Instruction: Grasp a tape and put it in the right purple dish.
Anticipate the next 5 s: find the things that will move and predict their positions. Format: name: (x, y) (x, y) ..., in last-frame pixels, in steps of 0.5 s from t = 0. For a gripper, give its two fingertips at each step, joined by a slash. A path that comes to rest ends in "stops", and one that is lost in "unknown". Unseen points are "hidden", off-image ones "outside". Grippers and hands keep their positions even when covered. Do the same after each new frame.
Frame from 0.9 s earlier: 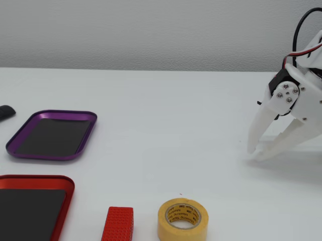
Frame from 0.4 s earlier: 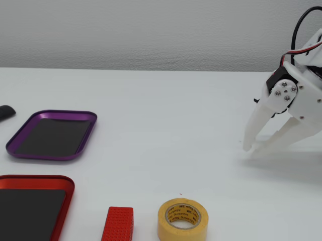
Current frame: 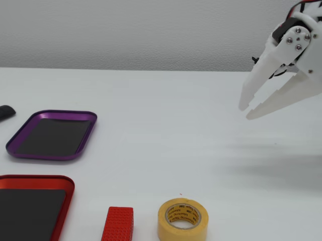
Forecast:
yellow masking tape roll: (183, 222) (183, 222) (183, 222) (183, 222) (185, 223) (205, 220) (180, 105) (152, 80) (107, 104) (83, 121) (65, 135)
white robot gripper: (242, 108)/(249, 117) (213, 169)/(251, 166) (191, 185)/(236, 181) (195, 201)/(240, 195) (190, 216)/(232, 211) (213, 221)/(226, 219) (193, 107)/(203, 116) (162, 83)/(170, 94) (117, 106)/(125, 115) (94, 112)/(107, 120) (78, 111)/(97, 119)

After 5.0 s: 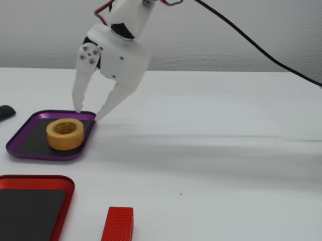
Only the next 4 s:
white robot gripper: (78, 111)/(97, 119) (83, 52)/(112, 66) (115, 9)/(148, 25) (195, 43)/(225, 58) (226, 126)/(257, 143) (228, 141)/(257, 159) (252, 156)/(259, 161) stops

